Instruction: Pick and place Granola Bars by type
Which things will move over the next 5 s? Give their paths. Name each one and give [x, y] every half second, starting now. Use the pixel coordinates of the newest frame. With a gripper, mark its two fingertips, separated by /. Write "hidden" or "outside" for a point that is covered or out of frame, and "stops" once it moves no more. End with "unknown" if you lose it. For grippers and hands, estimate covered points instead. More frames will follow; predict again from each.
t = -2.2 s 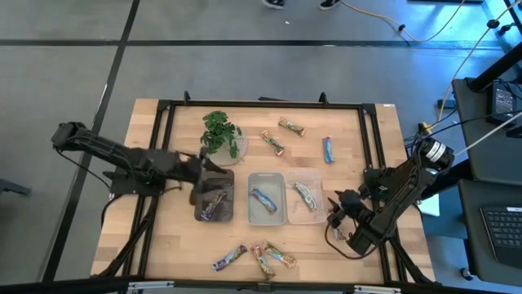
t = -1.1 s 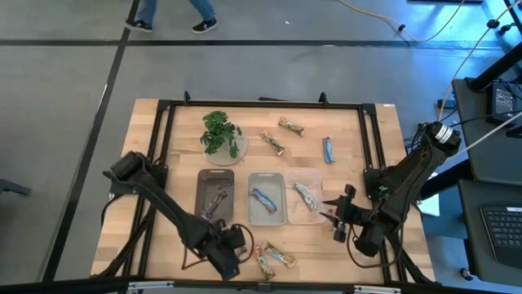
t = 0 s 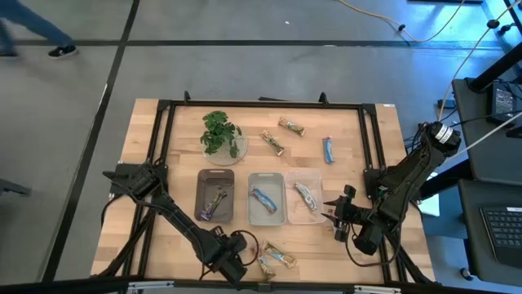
robot's left gripper: [228, 249]/[233, 260] [229, 249]/[235, 261] [227, 251]/[231, 257] [227, 256]/[228, 258] [237, 229]/[239, 232] [222, 193]/[224, 194] [218, 189]/[220, 191] [216, 189]/[222, 192] [244, 193]/[249, 202] [270, 225]/[270, 238] [275, 254]/[270, 268]

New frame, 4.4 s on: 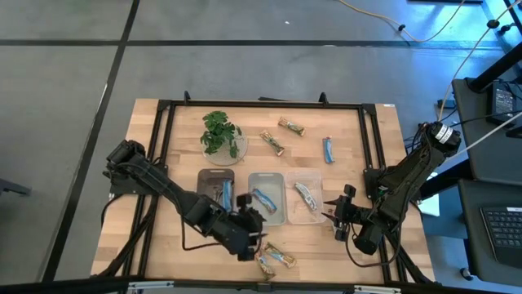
red and gold granola bar: [263, 262] [263, 262] [263, 262] [263, 262] [263, 262] [263, 262] [263, 255] [266, 233] [268, 211] [266, 210] [264, 208]
robot's left gripper: [267, 221]/[268, 232] [275, 253]/[269, 267] [271, 256]/[265, 268] [266, 254]/[259, 266] [263, 253]/[256, 263] [261, 253]/[257, 260] [259, 256]/[258, 258] [267, 252]/[266, 254] [261, 204]/[262, 207] [263, 198]/[265, 200] [263, 197]/[266, 201]
robot's right gripper: [322, 213]/[324, 203] [322, 213]/[324, 203] [322, 213]/[324, 203] [322, 213]/[324, 203] [321, 213]/[324, 203] [321, 212]/[324, 202] [321, 212]/[324, 202] [321, 212]/[324, 202] [321, 212]/[324, 202] [321, 213]/[324, 203] [317, 224]/[319, 213]

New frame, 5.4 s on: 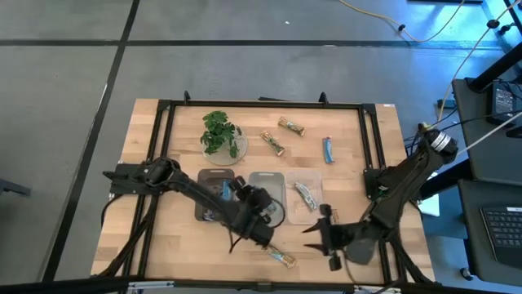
gold and white granola bar: [280, 255] [280, 255] [280, 255] [280, 255] [280, 255] [280, 255] [280, 255] [283, 253] [292, 251] [310, 213] [303, 200]
robot's left gripper: [255, 187]/[259, 192] [260, 201]/[262, 207] [266, 251]/[264, 258] [262, 260]/[259, 266] [271, 274]/[268, 281] [273, 265]/[270, 271] [277, 269]/[274, 276] [278, 277]/[274, 284] [243, 237]/[240, 244] [219, 212]/[215, 219] [219, 212]/[215, 218]
robot's right gripper: [304, 246]/[303, 234] [283, 261]/[283, 250] [279, 262]/[281, 251] [278, 260]/[281, 250] [276, 258]/[279, 249] [278, 255]/[279, 249] [278, 255]/[279, 250] [283, 252]/[285, 247] [290, 251]/[291, 246] [310, 213]/[313, 209] [306, 198]/[309, 195]

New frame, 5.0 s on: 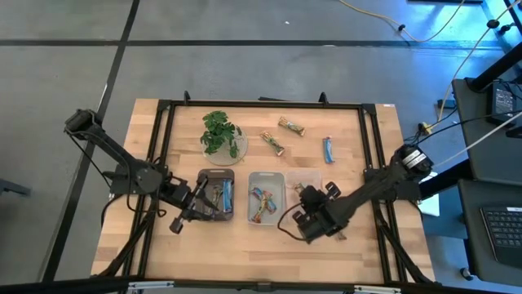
gold and white granola bar: [303, 200] [299, 202] [295, 203] [294, 204] [293, 205] [293, 205] [293, 205] [293, 205] [293, 205] [293, 205] hidden
red and blue granola bar: [337, 225] [337, 225] [337, 225] hidden hidden hidden hidden hidden hidden [307, 211] [274, 202]
robot's right gripper: [306, 198]/[309, 195] [305, 197]/[308, 193] [304, 200]/[311, 194] [321, 217]/[329, 209] [335, 228]/[345, 221] [334, 227]/[342, 221] [333, 228]/[342, 222] [337, 227]/[340, 225] [341, 225]/[344, 223] [303, 211]/[306, 208] [271, 200]/[273, 197]

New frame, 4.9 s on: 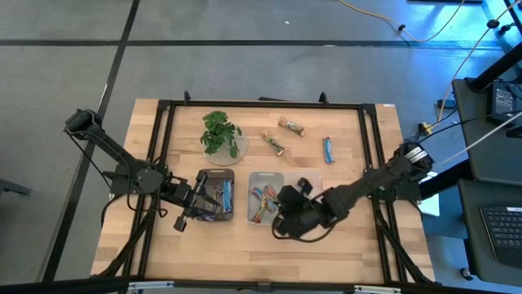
red and blue granola bar: [277, 202] [264, 202] [256, 206] stops
robot's left gripper: [221, 207]/[218, 214] [221, 207]/[218, 214] [221, 207]/[218, 214] [221, 207]/[218, 214] [220, 207]/[218, 214] [225, 189]/[224, 195] [239, 154]/[240, 157] [261, 129]/[261, 129] [267, 117]/[267, 118] [266, 115]/[267, 116] [268, 115]/[270, 125]
robot's right gripper: [274, 202]/[276, 199] [267, 199]/[269, 196] [264, 202]/[269, 196] [295, 194]/[300, 185] [321, 166]/[328, 159] [318, 169]/[324, 162] [318, 168]/[325, 162] [318, 159]/[325, 153] stops

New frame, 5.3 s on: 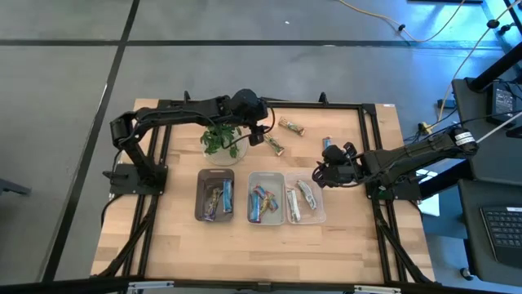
robot's left gripper: [267, 116]/[269, 127] [265, 118]/[267, 129] [261, 121]/[263, 132] [269, 129]/[268, 139] [274, 137]/[272, 146] [266, 129]/[265, 139] [241, 107]/[245, 116] [231, 111]/[235, 120] [232, 118]/[236, 127] stops
robot's right gripper: [318, 162]/[324, 156] [318, 160]/[324, 154] [316, 160]/[322, 154] [316, 158]/[323, 152] [315, 155]/[322, 148] [299, 146]/[305, 139] [279, 145]/[282, 137] [269, 145]/[275, 136] [270, 150]/[277, 139] [271, 148]/[276, 142] [275, 147]/[277, 143]

